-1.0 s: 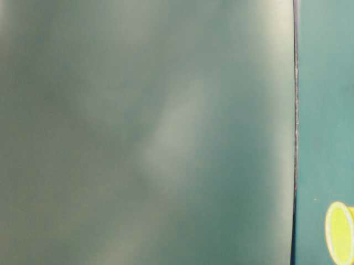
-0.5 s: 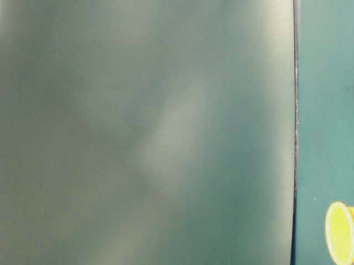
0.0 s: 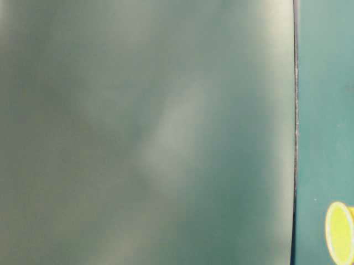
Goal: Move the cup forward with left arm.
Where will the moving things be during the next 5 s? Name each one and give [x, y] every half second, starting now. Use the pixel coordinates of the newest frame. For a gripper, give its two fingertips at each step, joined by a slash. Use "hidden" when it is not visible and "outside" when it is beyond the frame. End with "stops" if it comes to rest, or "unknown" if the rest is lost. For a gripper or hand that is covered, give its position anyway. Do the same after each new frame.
yellow plastic cup: [345, 234] [345, 234] [345, 234] [345, 234] [345, 234] [345, 230] [345, 226] [347, 225] [352, 234] hidden hidden
black robot gripper: outside outside outside [346, 250]/[353, 264] [347, 241]/[353, 264] [347, 231]/[353, 257] [348, 227]/[353, 255] [349, 225]/[353, 259] [353, 237]/[353, 263] outside outside

